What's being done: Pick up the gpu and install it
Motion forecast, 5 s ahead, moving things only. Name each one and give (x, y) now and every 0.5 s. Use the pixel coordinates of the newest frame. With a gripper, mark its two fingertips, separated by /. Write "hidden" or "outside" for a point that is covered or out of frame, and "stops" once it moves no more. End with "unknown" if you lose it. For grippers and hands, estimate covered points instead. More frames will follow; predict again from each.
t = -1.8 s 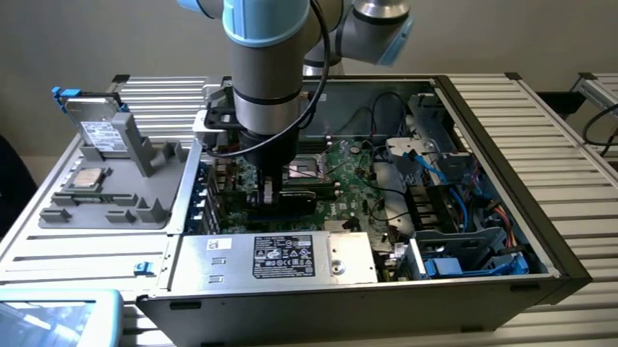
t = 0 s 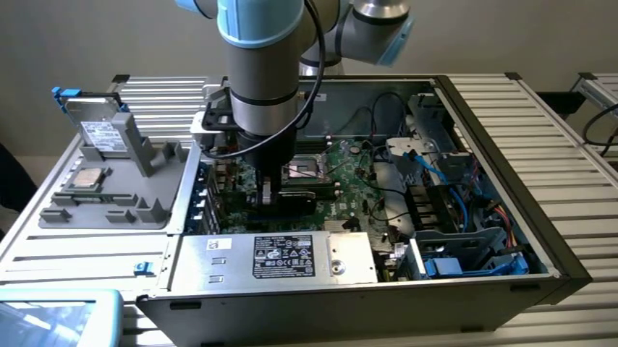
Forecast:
gripper: (271, 202)/(271, 212) (271, 203)/(271, 212) (271, 203)/(271, 213) (271, 203)/(270, 213) (271, 204)/(270, 213) (271, 204)/(270, 213) (271, 204)/(270, 213) (271, 199)/(270, 215) (271, 194)/(270, 210) (271, 189)/(270, 206) (270, 182)/(269, 198)

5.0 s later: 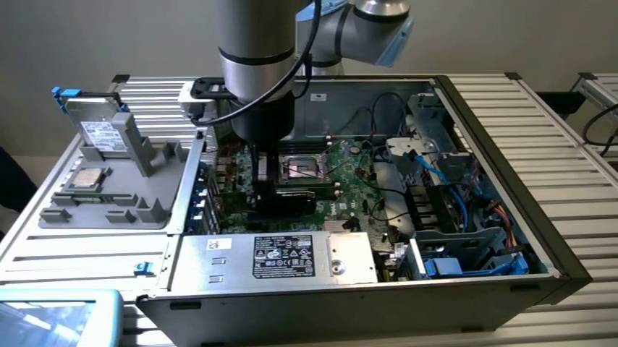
gripper: (270, 182)/(269, 198) (270, 176)/(269, 192) (270, 176)/(269, 192) (270, 176)/(269, 192) (270, 176)/(269, 192) (269, 180)/(269, 188) (269, 184)/(269, 185) (264, 184)/(263, 185) (263, 185)/(263, 186) (260, 185)/(260, 186) (258, 187)/(257, 188)

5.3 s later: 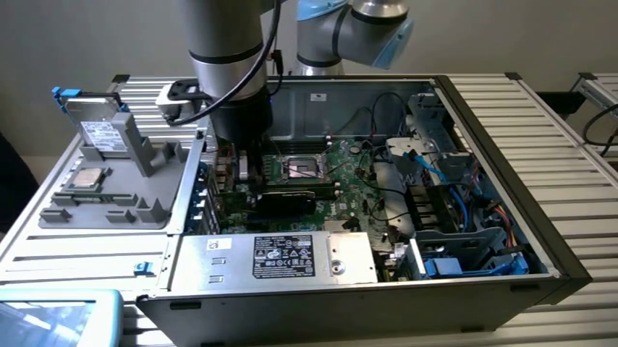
gripper: (259, 189)/(258, 189) (259, 191)/(259, 192) (259, 194)/(259, 195) (261, 189)/(261, 189) (265, 189)/(265, 190) (280, 189)/(280, 190) (284, 189)/(284, 190) (282, 188)/(282, 189) (280, 191)/(280, 192) (280, 193)/(280, 194) (277, 184)/(277, 185)

